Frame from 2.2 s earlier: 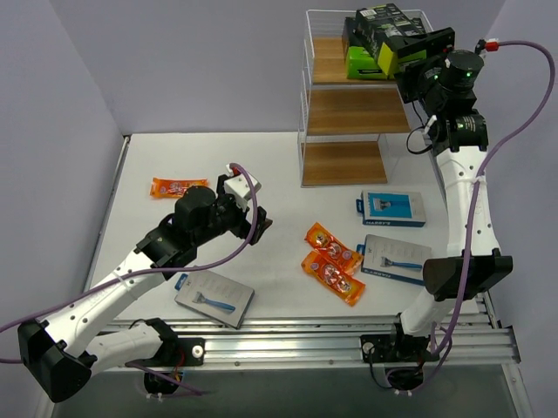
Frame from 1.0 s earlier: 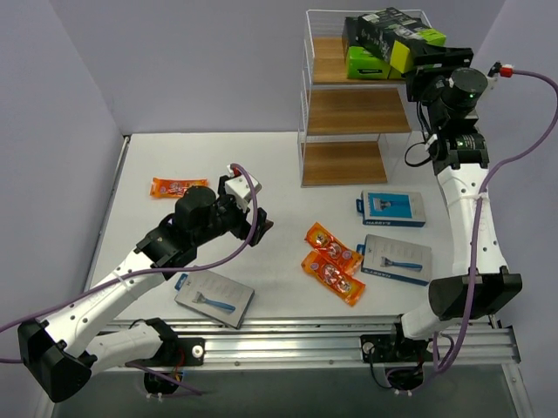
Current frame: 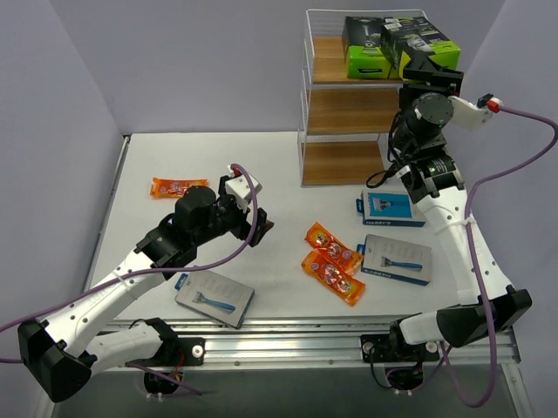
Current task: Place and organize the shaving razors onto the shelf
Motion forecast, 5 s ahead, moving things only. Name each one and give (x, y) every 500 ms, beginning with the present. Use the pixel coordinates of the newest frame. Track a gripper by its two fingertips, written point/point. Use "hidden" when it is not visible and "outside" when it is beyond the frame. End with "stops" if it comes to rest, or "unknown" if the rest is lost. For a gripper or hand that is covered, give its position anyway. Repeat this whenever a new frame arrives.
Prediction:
black and green razor box: (420, 46) (425, 44) (424, 43) (421, 42) (418, 41) (417, 40) (417, 39) (416, 34) stops
robot's right gripper: (421, 53)/(419, 71) (424, 48)/(423, 66) (418, 43)/(417, 61) (409, 44)/(411, 80) (413, 33)/(414, 70) (410, 34)/(412, 71) (407, 38)/(409, 75) (400, 25)/(402, 61) (404, 25)/(406, 62) (414, 31)/(415, 68) (417, 43)/(417, 70)

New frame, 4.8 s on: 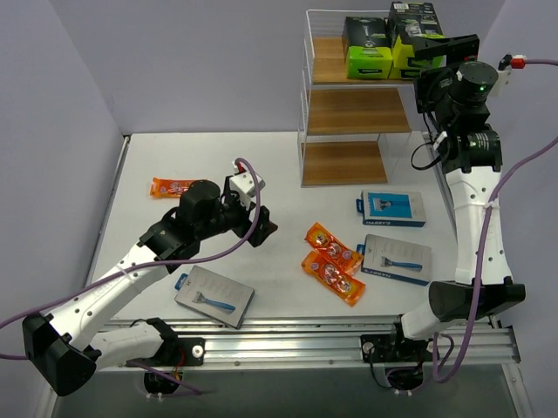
robot's left gripper: (256, 205)/(277, 226) (256, 205)/(277, 226) (256, 206)/(278, 227) (257, 207)/(279, 228) (256, 206)/(277, 226) (256, 206)/(277, 226) (253, 204)/(275, 224) (243, 198)/(267, 217) (215, 192)/(246, 202) (168, 207)/(200, 204) (161, 207)/(191, 202)
robot's right gripper: (416, 38)/(416, 73) (414, 43)/(415, 62) (412, 44)/(412, 61) (415, 39)/(415, 55) (416, 36)/(416, 50) (414, 36)/(414, 49) (417, 30)/(416, 50) (428, 64)/(430, 88) (388, 160)/(406, 177) (347, 212)/(368, 213) (270, 268)/(293, 251)

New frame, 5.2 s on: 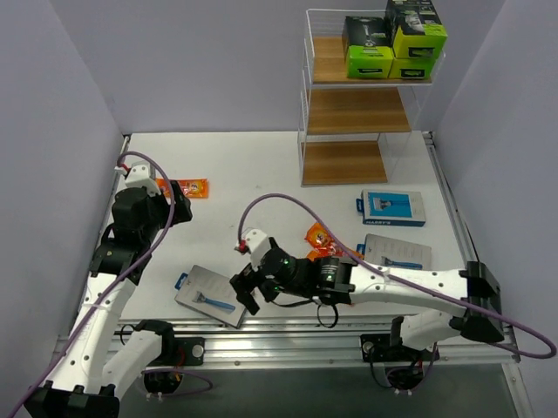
grey and blue razor box: (214, 297) (214, 297) (214, 296) (217, 275) (218, 269) (219, 268) (221, 267) (224, 266) (228, 265) (245, 260) (276, 250)
robot's left gripper: (158, 207)/(189, 201) (152, 207)/(184, 200) (154, 207)/(185, 201) (156, 207)/(187, 201) (157, 207)/(188, 201) (155, 207)/(186, 201) (144, 209)/(174, 201) stops
robot's right gripper: (238, 297)/(260, 272) (225, 317)/(244, 291) (225, 322)/(242, 296) (256, 272)/(280, 259) (239, 290)/(261, 276) (210, 290)/(233, 274) (197, 293)/(219, 276) (197, 294)/(219, 276) (194, 293)/(217, 276) (221, 284)/(244, 269) (253, 268)/(279, 256)

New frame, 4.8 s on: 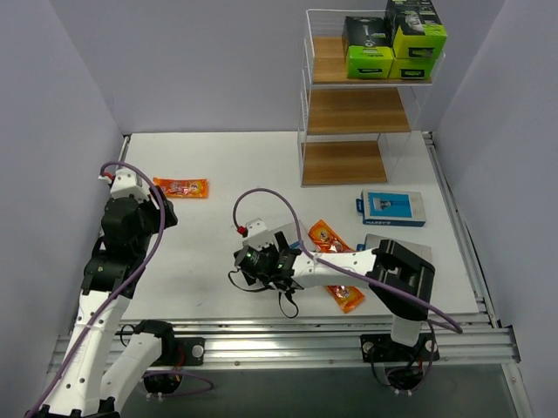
grey and blue razor box: (275, 250) (277, 249) (277, 249) (277, 249) (271, 244) (249, 242) (234, 246) (231, 248) stops
robot's left gripper: (146, 210)/(171, 203) (146, 210)/(176, 203) (150, 210)/(180, 203) (168, 207)/(169, 207) (163, 208)/(176, 206) (155, 210)/(187, 204) stops
robot's right gripper: (253, 269)/(277, 258) (271, 256)/(286, 252) (295, 263)/(295, 263) (302, 258)/(302, 258) (304, 252)/(304, 252) (270, 228)/(270, 228) (250, 228)/(250, 228) (248, 219)/(253, 218) (255, 266)/(263, 266) (242, 277)/(249, 279) (238, 285)/(246, 287)

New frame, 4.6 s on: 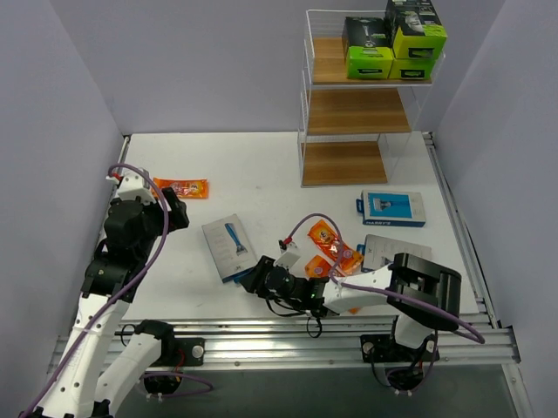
grey and blue razor box: (230, 248) (230, 248) (230, 248) (229, 246) (228, 246) (229, 242) (259, 235) (296, 223) (320, 210) (350, 194) (361, 165)
robot's left gripper: (152, 210)/(184, 204) (155, 210)/(187, 205) (159, 210)/(191, 206) (159, 210)/(192, 206) (161, 210)/(193, 206) (159, 210)/(192, 206) (160, 210)/(192, 206) (160, 210)/(193, 206) (160, 210)/(193, 206) (164, 210)/(196, 207) (166, 210)/(199, 208)
robot's right gripper: (241, 280)/(249, 282) (238, 285)/(245, 288) (237, 279)/(244, 282) (238, 274)/(243, 276) (240, 274)/(240, 274) (246, 267)/(246, 267) (273, 258)/(273, 258) (302, 242)/(302, 242) (309, 225)/(309, 225) (344, 192)/(344, 192) (361, 161)/(361, 161)

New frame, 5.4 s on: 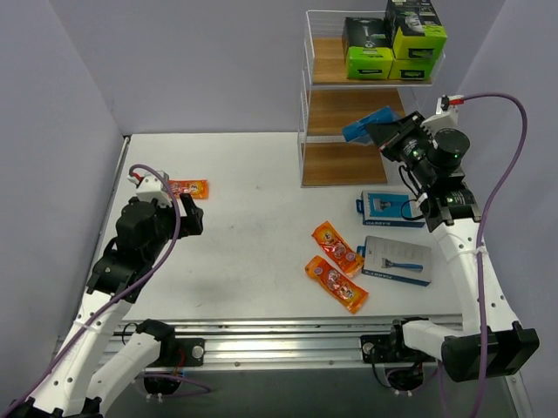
grey and blue razor box: (371, 126) (372, 116) (372, 106) (375, 114) (378, 123) (381, 124) (388, 116) (390, 110) (389, 107) stops
robot's right gripper: (368, 123)/(368, 123) (369, 111)/(369, 111) (372, 102)/(372, 102) (370, 141)/(370, 141) (383, 144)/(383, 144) (385, 149)/(385, 149) (392, 141)/(392, 141) (394, 133)/(394, 133) (394, 130)/(394, 130) (393, 128)/(393, 128) (395, 124)/(395, 130)

